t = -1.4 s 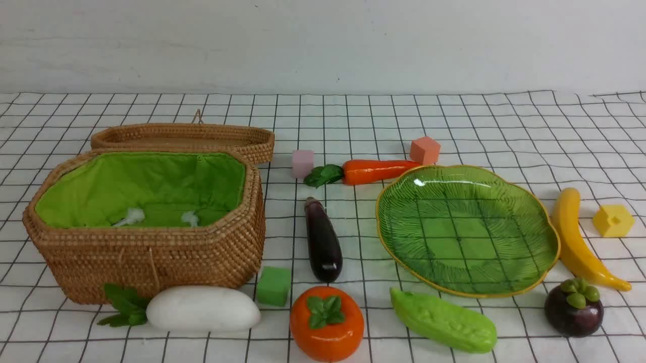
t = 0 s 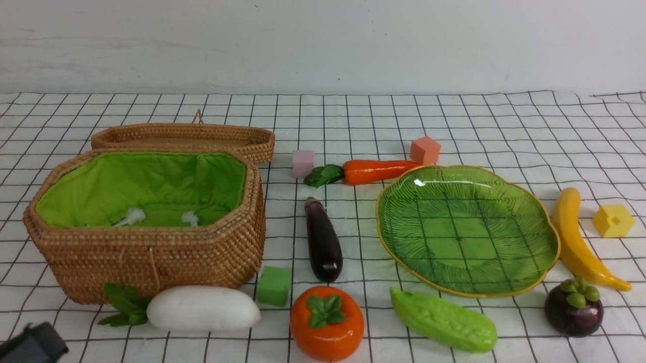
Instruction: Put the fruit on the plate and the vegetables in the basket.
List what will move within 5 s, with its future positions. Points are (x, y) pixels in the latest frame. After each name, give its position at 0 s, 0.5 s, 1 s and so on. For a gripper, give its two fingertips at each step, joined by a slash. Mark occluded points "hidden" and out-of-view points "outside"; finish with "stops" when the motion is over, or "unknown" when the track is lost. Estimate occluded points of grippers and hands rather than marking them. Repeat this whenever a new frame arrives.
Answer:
white radish with green leaves: (190, 309) (190, 309) (190, 309) (190, 309) (190, 309) (189, 311) (188, 316) (172, 343) (143, 288) (109, 173) hidden
robot's left gripper: (50, 338)/(50, 338) outside outside (188, 341)/(188, 341) (207, 302)/(213, 329) (229, 286)/(219, 341) (228, 296)/(215, 347) (218, 309)/(209, 349) (204, 267)/(202, 316) (139, 136)/(151, 177) (140, 137)/(165, 192)

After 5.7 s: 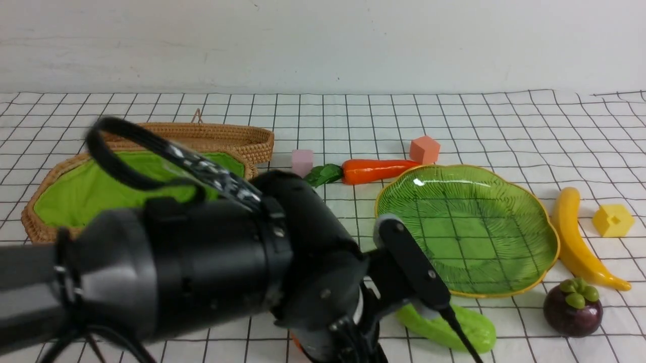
orange persimmon: (327, 324) (327, 324) hidden (327, 322) (392, 271) (486, 217) (478, 241) stops
purple eggplant: hidden (323, 242) (323, 242) (323, 242) hidden (323, 242) (323, 242) (323, 242) (323, 242) (322, 242) (275, 225)
robot's left gripper: (339, 336)/outside (330, 315)/outside (328, 314)/(343, 346) (320, 313)/(338, 345) (383, 263)/(406, 294) (475, 200)/(498, 223) (438, 187)/(485, 223) (366, 226)/(366, 226) (298, 246)/(335, 257) (307, 244)/(338, 253) (330, 199)/(365, 210)

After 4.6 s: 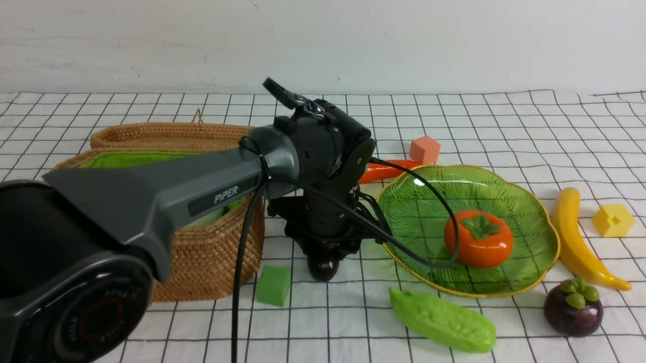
purple eggplant: (322, 242) (264, 221) (206, 200) (147, 178) hidden hidden hidden hidden hidden hidden hidden
robot's left gripper: (308, 244)/(339, 252) (331, 180)/(366, 196) (137, 147)/(157, 178) (118, 165)/(134, 195) (194, 172)/(211, 187) (328, 147)/(333, 153) (351, 156)/(363, 187) (338, 175)/(345, 191) (348, 151)/(358, 179) (345, 155)/(354, 187) (347, 156)/(356, 184)

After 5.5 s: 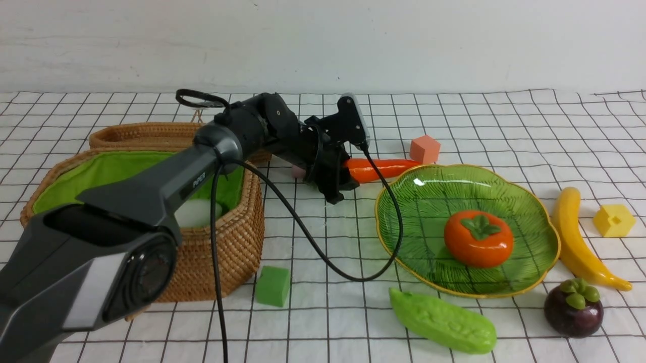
orange carrot with green leaves: (363, 172) (363, 172) (335, 125) (246, 110) (137, 183) (153, 216) stops
light green bitter gourd: (444, 321) (444, 321) (444, 321) (444, 321) (444, 321) (444, 321) (444, 321) (444, 321) (445, 320) (429, 323) (393, 294)
robot's left gripper: (348, 163)/(355, 187) (349, 163)/(355, 184) (321, 120)/(333, 139) (202, 93)/(222, 118) (115, 161)/(127, 190) (99, 153)/(139, 195) (160, 227)/(160, 227) (119, 337)/(119, 337) (115, 339)/(115, 339) (117, 343)/(117, 343) (121, 322)/(121, 322)
robot's right gripper: outside outside outside outside outside outside (512, 246)/(513, 245) (462, 301)/(467, 295) (430, 348)/(459, 308) (428, 353)/(449, 315) outside/(434, 343)

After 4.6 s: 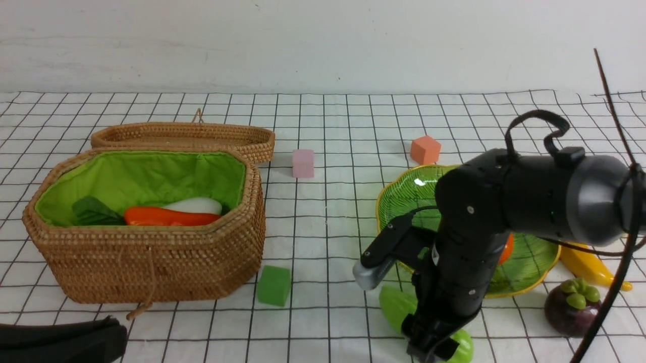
white radish with green leaves: (172, 218) (172, 218) (172, 218) (180, 214) (186, 211) stops
light green bitter gourd: (425, 325) (385, 287) (243, 190) (173, 178) (182, 207) stops
dark purple mangosteen: (573, 309) (573, 309) (573, 309) (573, 309) (573, 309) (573, 309) (574, 309) (558, 264) (489, 198) (424, 205) (425, 204)
robot's left gripper: (119, 336)/(119, 336) (115, 313)/(115, 313) (94, 282)/(94, 282) (79, 268)/(79, 268) (113, 320)/(113, 320) (143, 361)/(143, 361) (143, 362)/(143, 362) outside (124, 264)/(124, 264) (129, 275)/(129, 275) (138, 301)/(138, 301)
robot's right gripper: (420, 359)/(441, 320) outside/(432, 348) (199, 164)/(223, 134) (152, 187)/(184, 140) (505, 103)/(505, 103) (579, 312)/(632, 310) (539, 315)/(585, 306) (554, 322)/(600, 313) (439, 177)/(477, 173) (442, 165)/(481, 157) (585, 250)/(625, 245)

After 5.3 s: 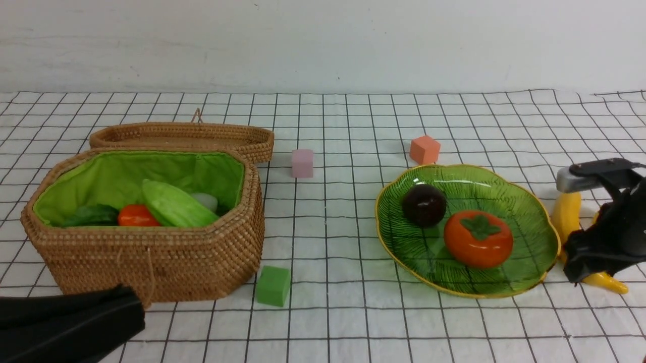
yellow banana: (579, 247) (584, 245) (603, 208) (627, 157) (583, 161) (521, 178) (469, 195) (452, 214) (448, 220) stops
robot's left gripper: (139, 307)/(139, 307) (140, 309)/(140, 309) (140, 308)/(140, 308) (139, 307)/(140, 307) (139, 306)/(140, 307) (139, 306)/(140, 307) (139, 306)/(140, 307) (139, 306)/(140, 307) (134, 290)/(134, 291) (71, 315)/(71, 315) outside
robot's right gripper: (563, 276)/(597, 268) (566, 286)/(585, 280) (603, 227)/(625, 220) (617, 193)/(641, 187) (584, 185)/(607, 179) (471, 215)/(488, 204) (448, 232)/(467, 228) (425, 218)/(448, 221) (450, 183)/(480, 182) outside outside

